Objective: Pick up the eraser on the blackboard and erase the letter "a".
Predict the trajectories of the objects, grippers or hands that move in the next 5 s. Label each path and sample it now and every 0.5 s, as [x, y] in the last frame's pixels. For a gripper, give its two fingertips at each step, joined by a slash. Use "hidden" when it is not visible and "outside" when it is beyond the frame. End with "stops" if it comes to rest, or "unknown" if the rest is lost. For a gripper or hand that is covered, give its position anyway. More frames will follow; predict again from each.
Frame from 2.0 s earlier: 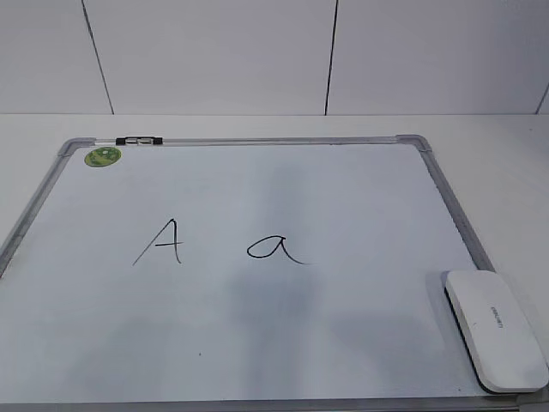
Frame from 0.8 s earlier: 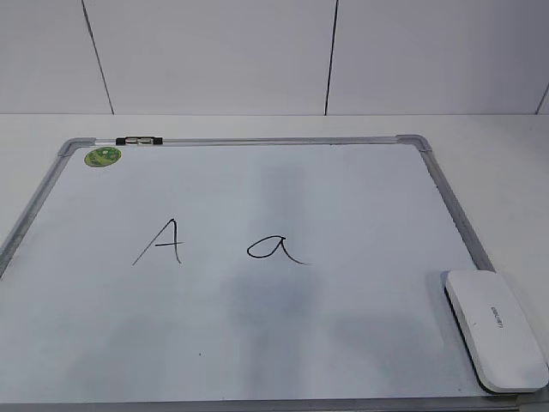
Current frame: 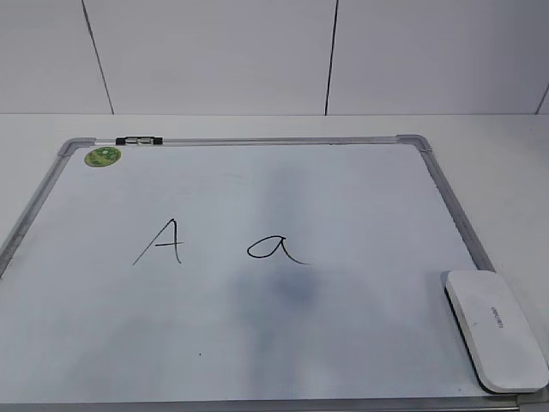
robot's right gripper: outside outside outside [544, 319]/outside [499, 328]/outside [480, 326]/[540, 323] [474, 331]/[537, 327] [459, 336]/[521, 335] [460, 336]/[515, 334] [463, 336]/[513, 335] [464, 332]/[514, 330]

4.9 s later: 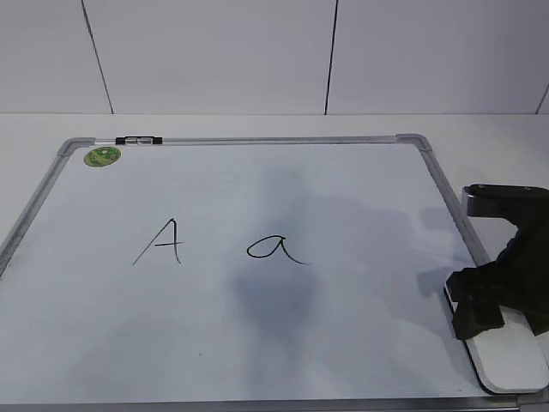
white board eraser: [495, 330] [516, 310] [535, 306] [545, 310] [547, 312] [546, 306] [544, 297] [540, 291] stops
robot's left gripper: outside outside outside outside outside outside outside outside/[6, 205] outside/[12, 210] [6, 222]/[24, 218] [19, 225]/[34, 222]
robot's right gripper: [463, 336]/[513, 334] [481, 309]/[533, 307] [513, 313]/outside [527, 314]/outside [531, 317]/outside [530, 315]/outside [524, 303]/outside [519, 297]/outside [516, 293]/outside stops

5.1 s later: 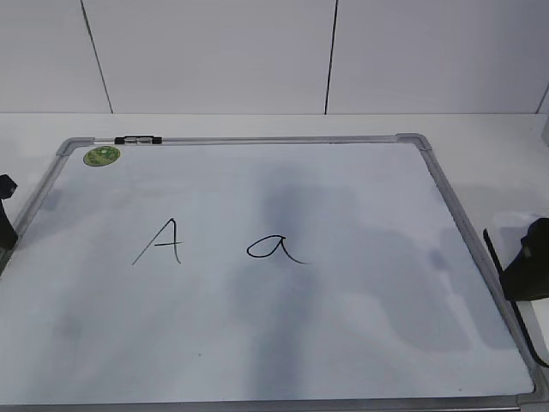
white board eraser: [538, 288] [538, 288] [501, 238] [387, 235] [323, 235] [298, 243] [242, 275] [298, 237] [357, 230] [416, 231] [461, 229]
robot's right gripper: [516, 293]/outside [516, 293]/outside [494, 252]/[546, 245] [339, 235]/[382, 222] [295, 234]/[332, 222] [274, 249]/[309, 234] [213, 290]/[249, 264] [282, 239]/[317, 226] [298, 217]/[334, 205] [340, 164]/[381, 151] [437, 234]/[483, 230]

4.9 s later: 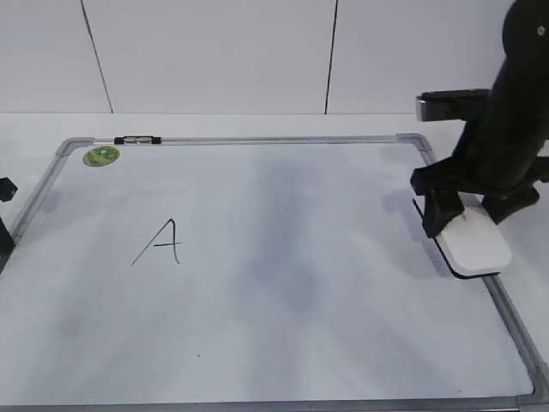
white board eraser: [461, 232] [460, 219] [457, 214] [452, 221] [448, 227] stops
robot's left gripper: [27, 231]/[28, 231] [27, 231]/[28, 231] [27, 231]/[28, 231] [27, 231]/[28, 231] [24, 229]/[31, 227] outside/[17, 163] outside outside outside outside outside
robot's right gripper: [422, 222]/[467, 216] [437, 212]/[481, 212] [428, 215]/[471, 216] [419, 225]/[464, 226] [414, 195]/[466, 196] [431, 179]/[484, 178] [472, 165]/[529, 162] outside outside outside outside

